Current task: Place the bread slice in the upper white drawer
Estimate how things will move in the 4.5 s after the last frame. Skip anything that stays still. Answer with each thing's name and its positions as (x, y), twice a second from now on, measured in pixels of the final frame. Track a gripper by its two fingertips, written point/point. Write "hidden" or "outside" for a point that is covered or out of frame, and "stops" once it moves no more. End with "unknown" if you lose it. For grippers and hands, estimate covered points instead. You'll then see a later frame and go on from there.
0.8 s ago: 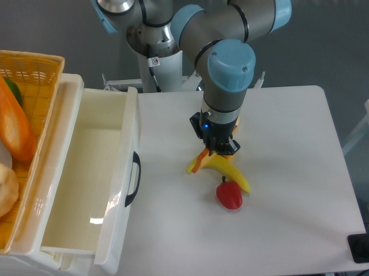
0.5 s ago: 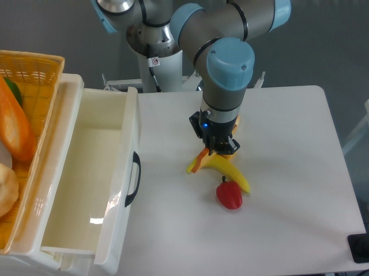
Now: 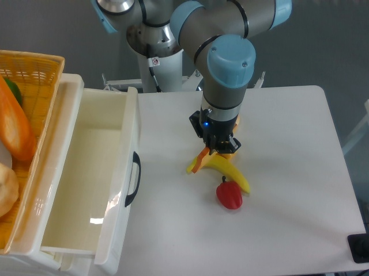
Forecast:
bread slice: (205, 156) (195, 148) (182, 135) (164, 120) (144, 108) (120, 115) (103, 129) (102, 158) (94, 166) (89, 163)
gripper: (212, 152)/(212, 152) (205, 146)/(205, 146) (187, 130)/(187, 130) (168, 109)/(168, 109) (149, 98)/(149, 98) (123, 110)/(123, 110) (107, 126)/(107, 126) (121, 135)/(84, 123) (129, 138)/(86, 123) (190, 143)/(148, 135)

